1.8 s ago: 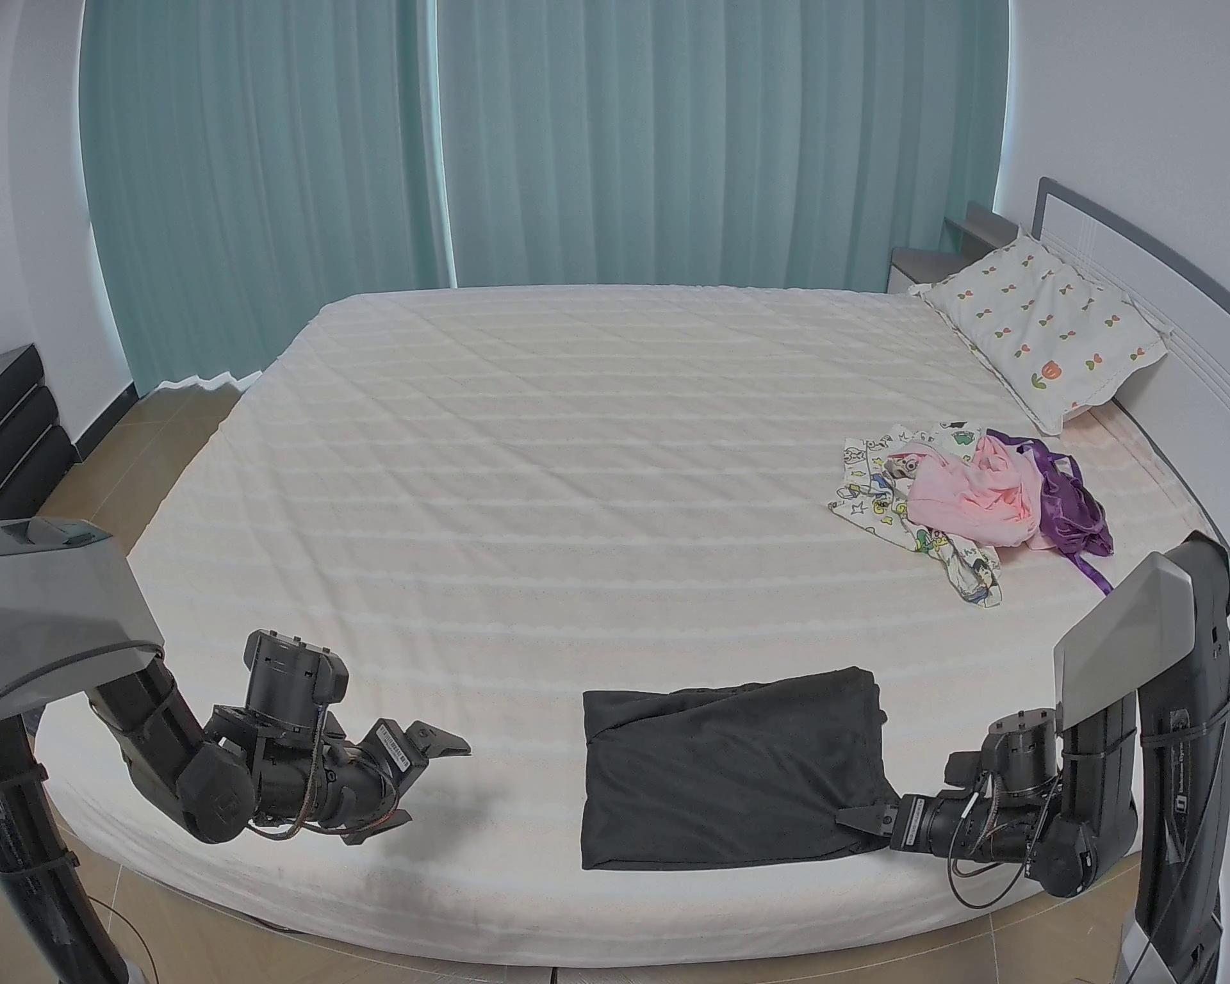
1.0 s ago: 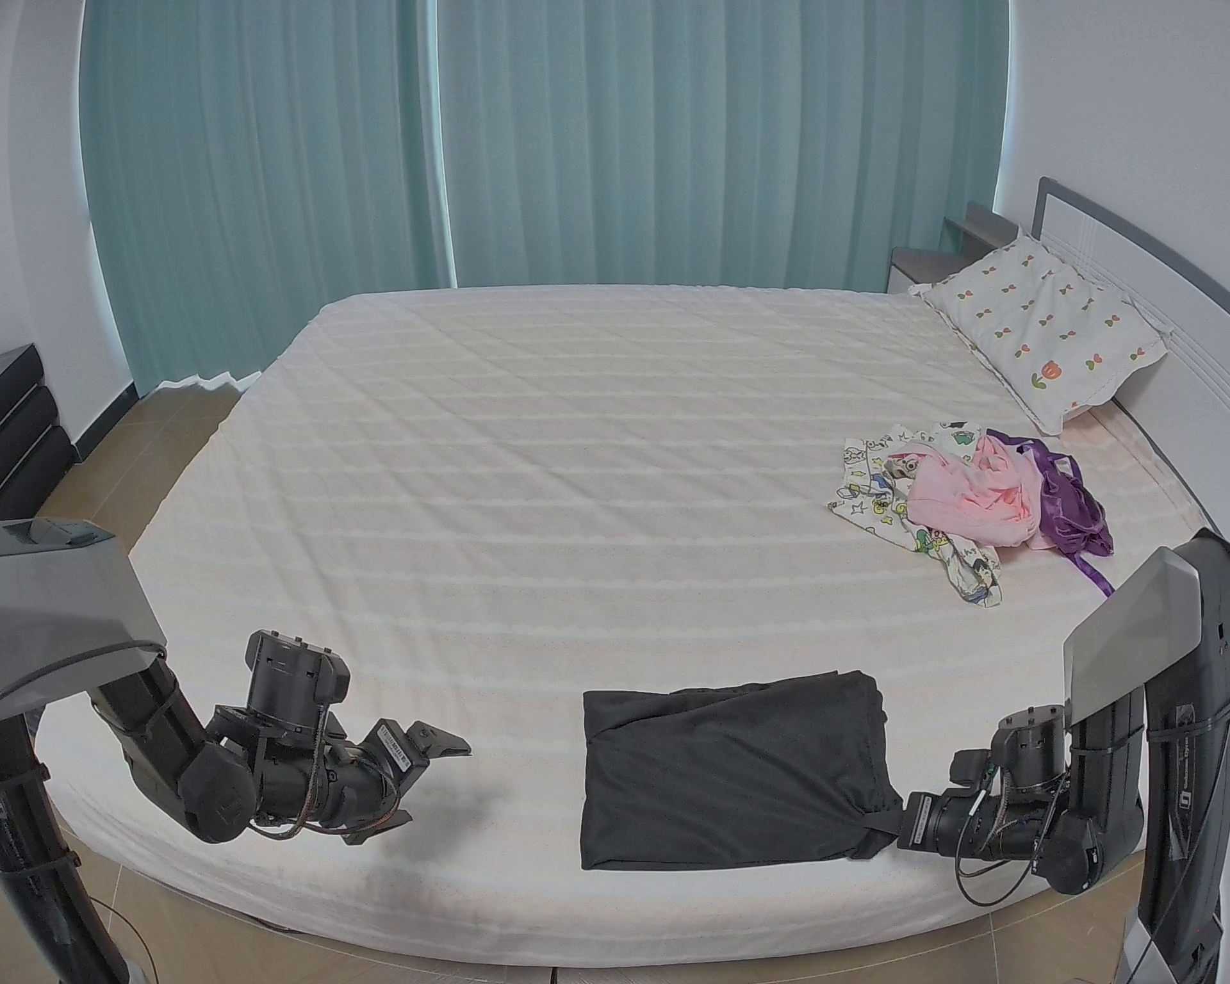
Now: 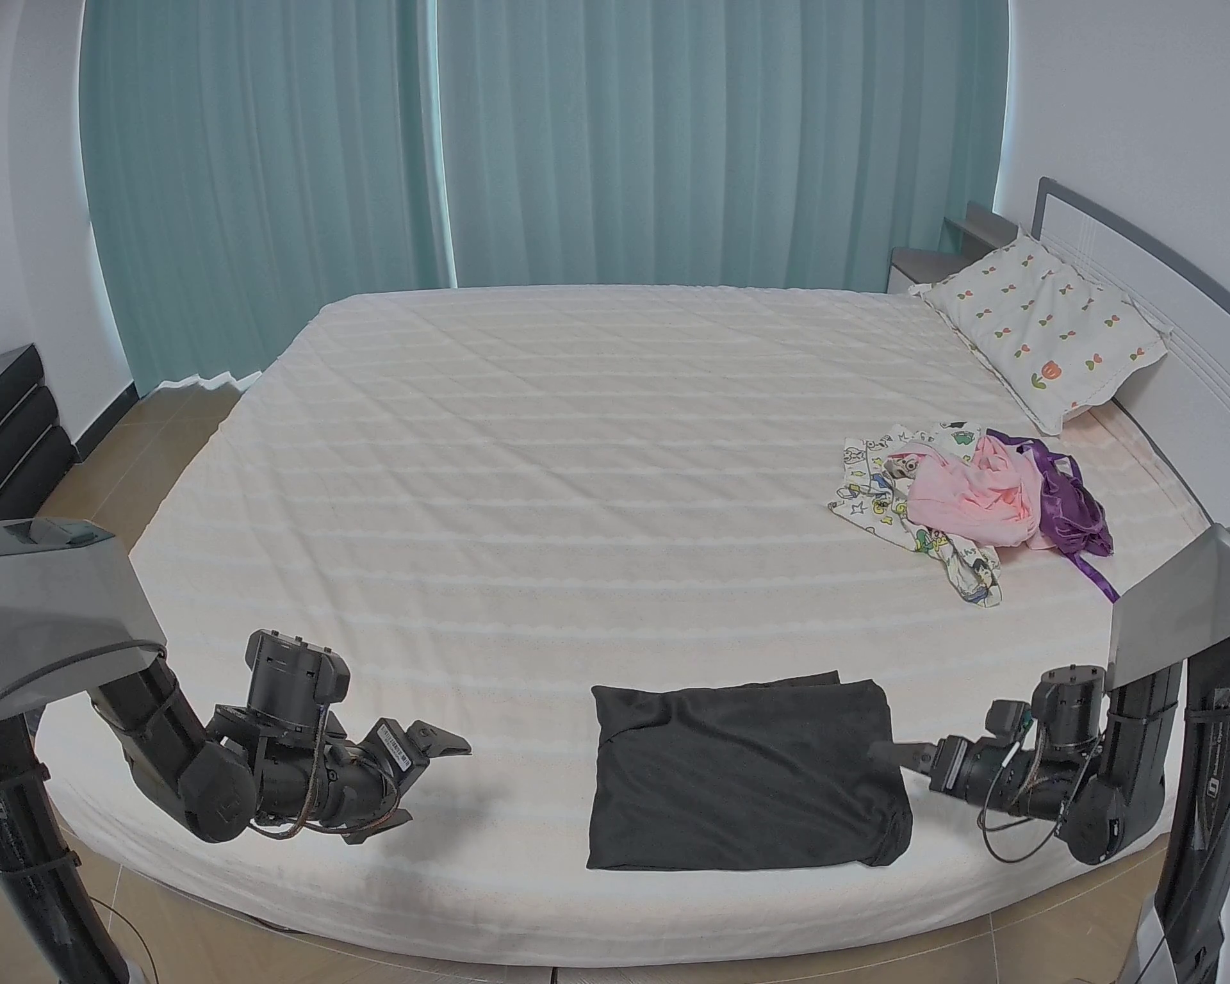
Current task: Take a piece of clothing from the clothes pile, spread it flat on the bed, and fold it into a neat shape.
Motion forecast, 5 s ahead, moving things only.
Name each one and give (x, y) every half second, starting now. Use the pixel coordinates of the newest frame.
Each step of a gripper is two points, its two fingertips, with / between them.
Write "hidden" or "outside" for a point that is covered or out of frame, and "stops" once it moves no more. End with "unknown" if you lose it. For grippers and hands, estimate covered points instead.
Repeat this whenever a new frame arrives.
black folded garment: (750, 776) (750, 776) (750, 776) (750, 773) (751, 771) (751, 771) (745, 771) (684, 775) (641, 784) (627, 788) (627, 788)
robot's left gripper: (409, 814)/(466, 748) (409, 809)/(466, 744) (410, 812)/(468, 748) (408, 812)/(467, 749) (410, 815)/(470, 752) (410, 815)/(470, 752) (412, 812)/(471, 748) (411, 812)/(470, 749) (424, 784)/(490, 726) (439, 766)/(512, 723) (436, 741)/(495, 687)
robot's right gripper: (874, 749)/(922, 769) (845, 664)/(886, 697) (844, 672)/(887, 703) (870, 676)/(873, 678) (879, 668)/(882, 670) (864, 656)/(898, 686) (873, 651)/(911, 693) (878, 647)/(914, 689) (872, 652)/(908, 695) (846, 701)/(888, 733) (763, 759)/(818, 771)

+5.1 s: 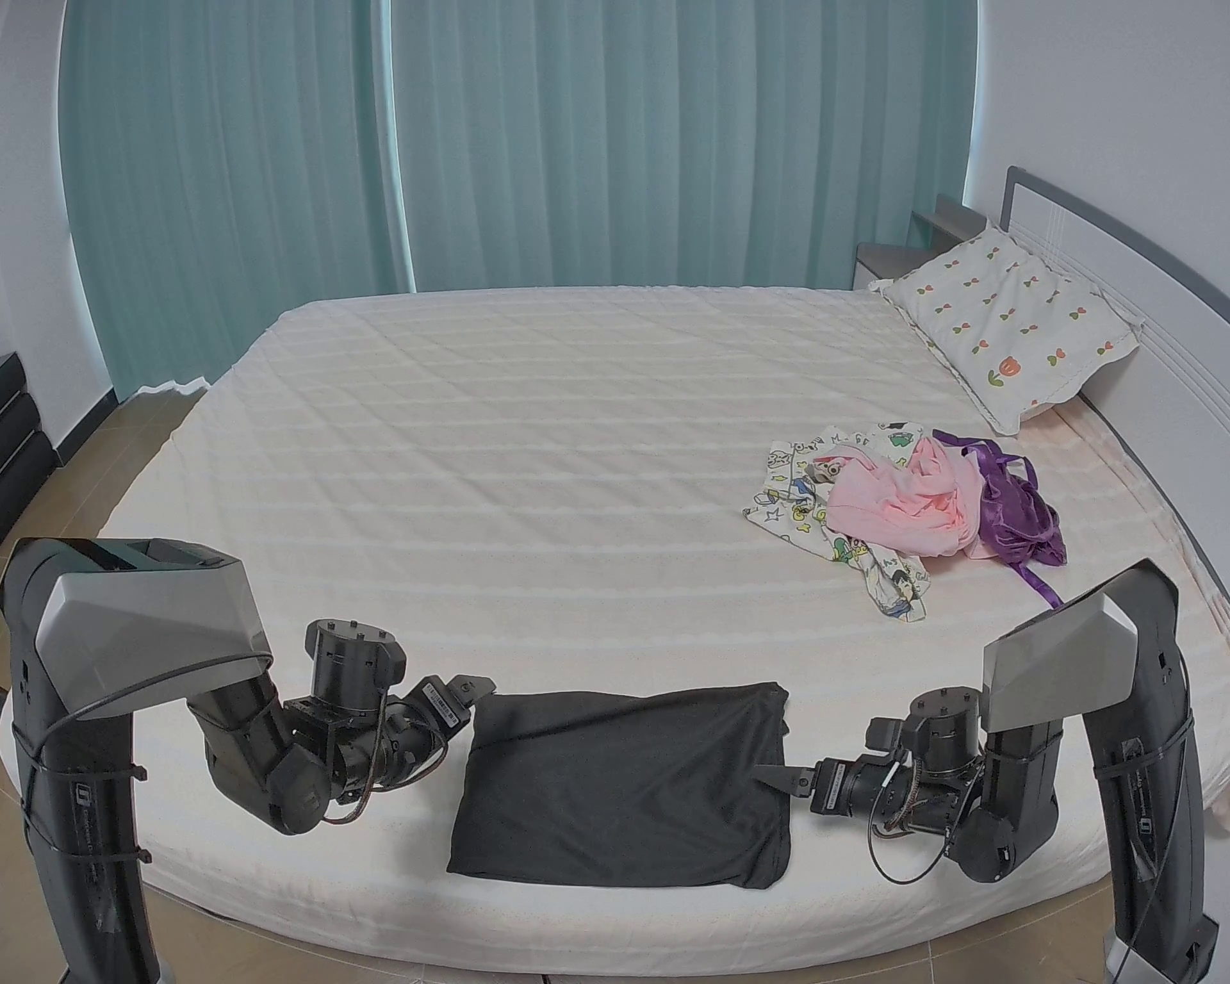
robot's left gripper: (431, 740)/(490, 686) (424, 743)/(482, 688) (424, 742)/(481, 687) (424, 743)/(481, 687) (425, 752)/(481, 694) (426, 752)/(482, 694) (425, 751)/(481, 693) (426, 751)/(481, 693) (426, 751)/(481, 693) (428, 747)/(484, 690) (454, 735)/(522, 696)
robot's right gripper: (758, 766)/(815, 773) (710, 783)/(773, 784) (683, 780)/(747, 778) (709, 779)/(714, 779) (719, 775)/(724, 776) (726, 771)/(730, 772) (736, 770)/(740, 770) (741, 767)/(746, 767) (730, 765)/(756, 769) (748, 716)/(802, 731) (752, 709)/(804, 726)

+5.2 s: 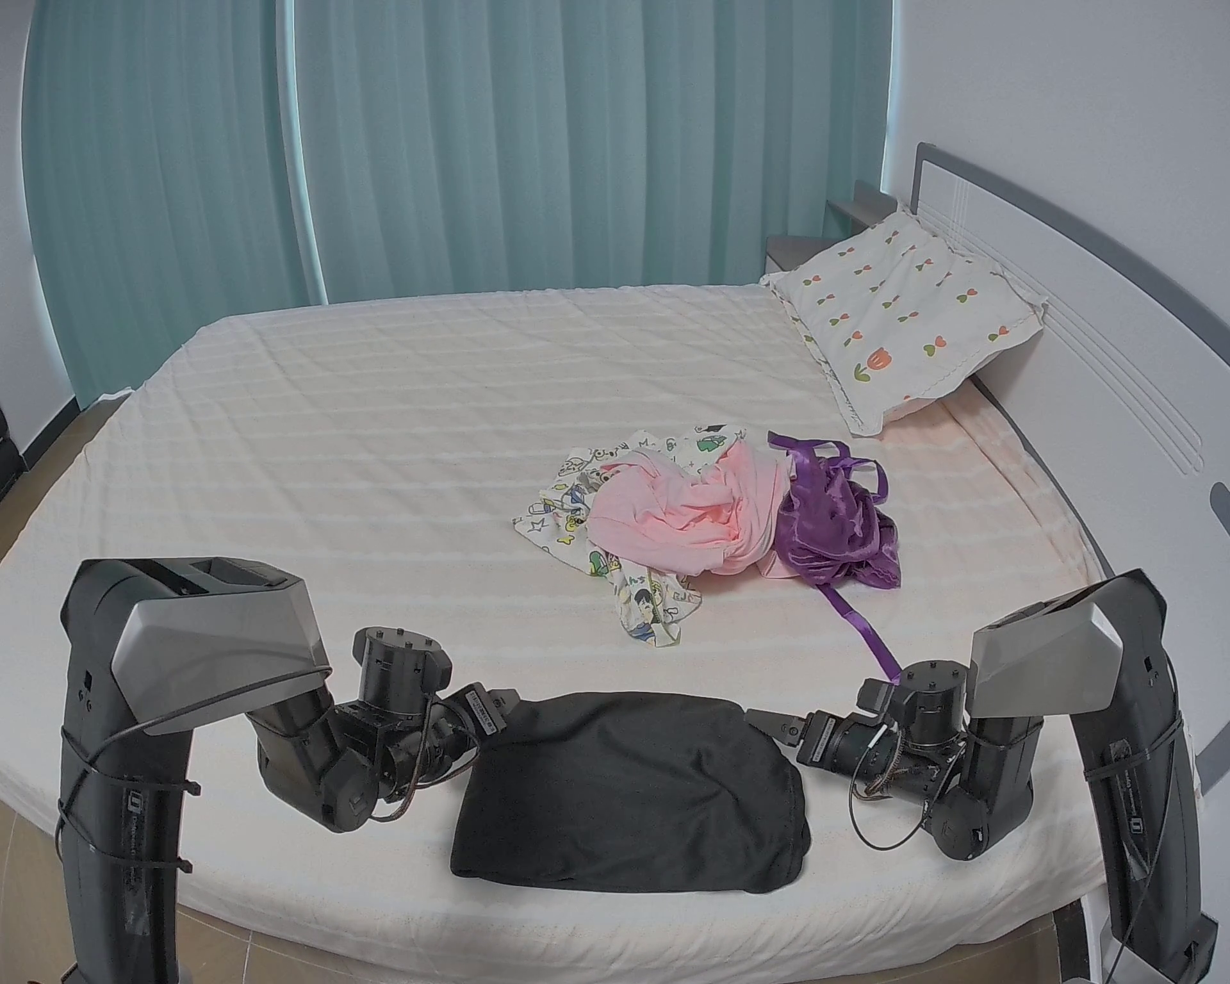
black folded garment: (630, 794) (630, 794) (630, 794) (630, 794) (627, 792) (623, 790) (625, 791) (626, 792) (627, 792) (627, 765) (628, 740)
robot's left gripper: (459, 726)/(514, 696) (475, 693)/(479, 691) (465, 709)/(501, 679) (460, 713)/(530, 684) (485, 697)/(494, 693) (481, 682)/(486, 679) (480, 685)/(484, 682) (480, 688)/(484, 686) (447, 712)/(511, 670) (454, 742)/(520, 701) (454, 737)/(520, 695)
robot's right gripper: (751, 710)/(803, 727) (750, 710)/(802, 726) (749, 711)/(801, 727) (747, 709)/(798, 725) (743, 704)/(794, 719) (722, 703)/(774, 716) (738, 716)/(742, 717) (750, 705)/(753, 706) (738, 693)/(792, 710) (747, 749)/(806, 761) (742, 779)/(782, 782)

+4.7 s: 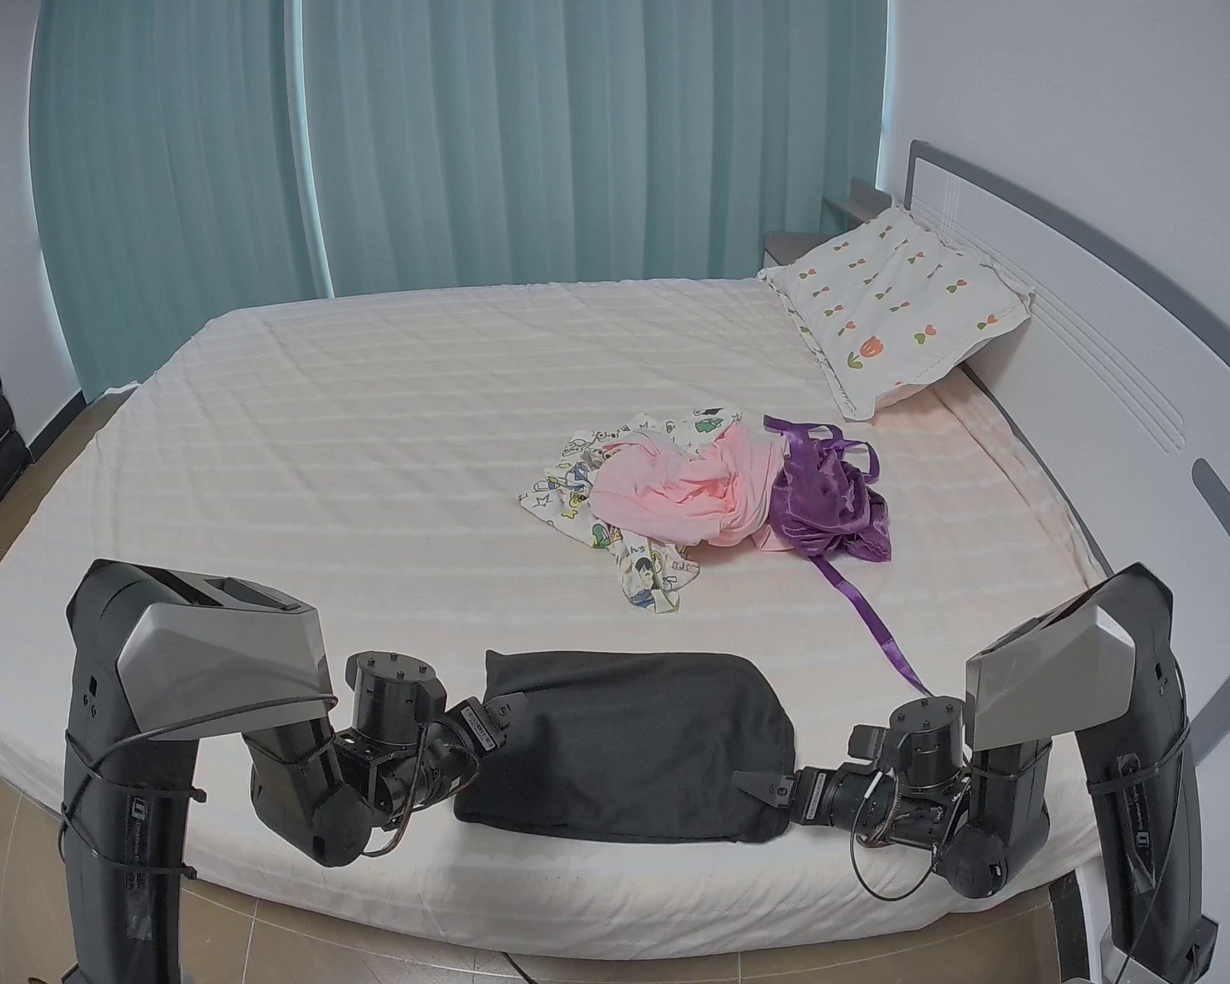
robot's left gripper: (454, 741)/(520, 699) (454, 737)/(519, 695) (454, 738)/(519, 696) (459, 760)/(533, 732) (484, 787)/(495, 785) (482, 802)/(488, 801) (428, 760)/(509, 744) (350, 670)/(432, 638) (200, 663)/(272, 623) (105, 720)/(162, 683) (21, 755)/(71, 730)
robot's right gripper: (739, 772)/(800, 779) (765, 787)/(769, 787) (763, 792)/(789, 791) (748, 764)/(810, 769) (749, 760)/(810, 766) (749, 761)/(809, 767) (761, 736)/(820, 745) (855, 612)/(917, 632) (1009, 580)/(1068, 601) (1098, 676)/(1154, 683) (1173, 755)/(1222, 739)

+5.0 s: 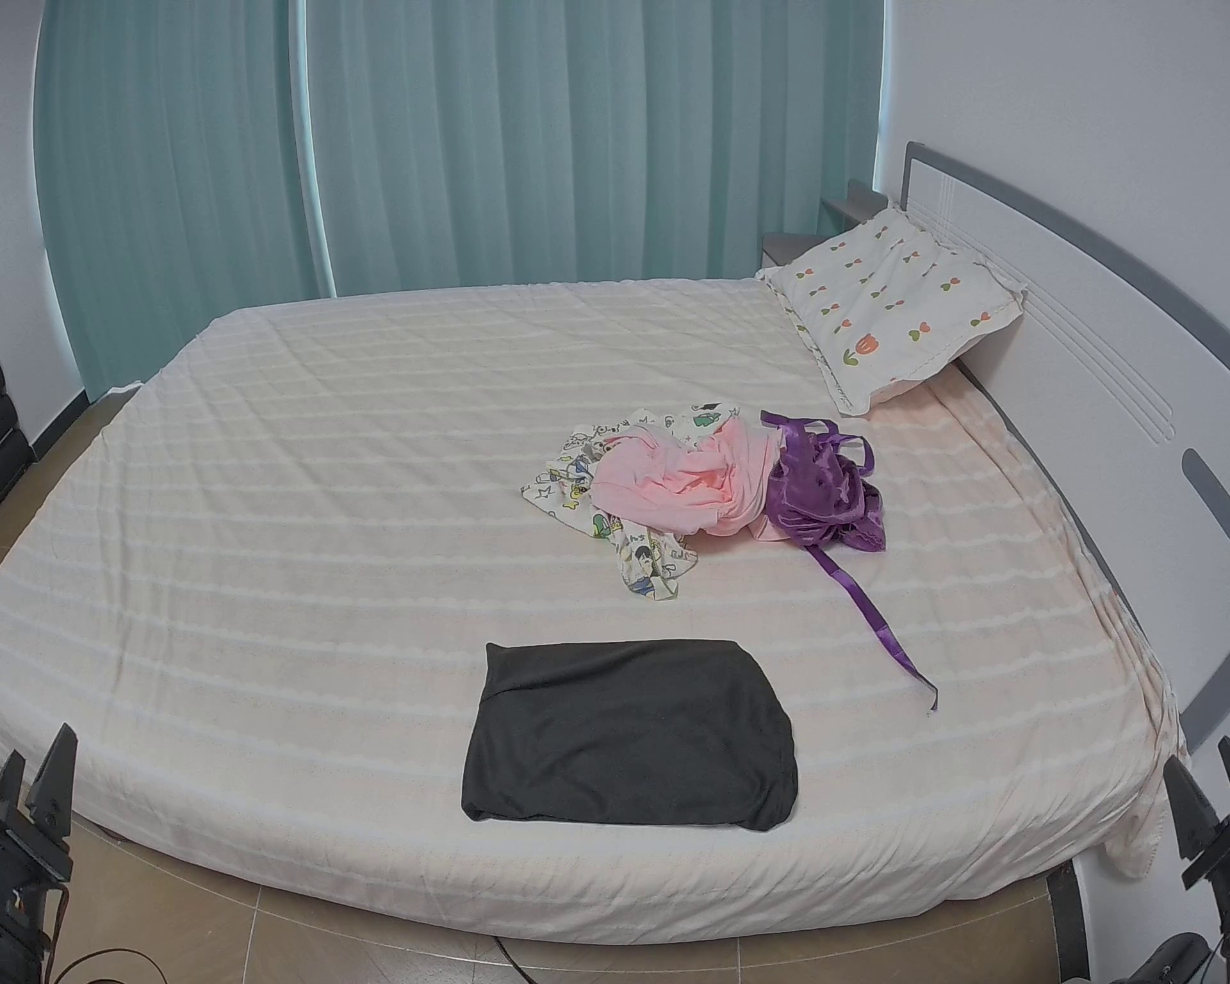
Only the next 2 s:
robot's left gripper: (21, 755)/(71, 730) outside/(21, 759) outside/(51, 803) (40, 810)/(120, 845) (61, 821)/(148, 869)
robot's right gripper: (1173, 755)/(1222, 739) (1157, 824)/(1222, 785) (1164, 822)/(1228, 783) (1147, 844)/(1215, 776) (1155, 830)/(1221, 785)

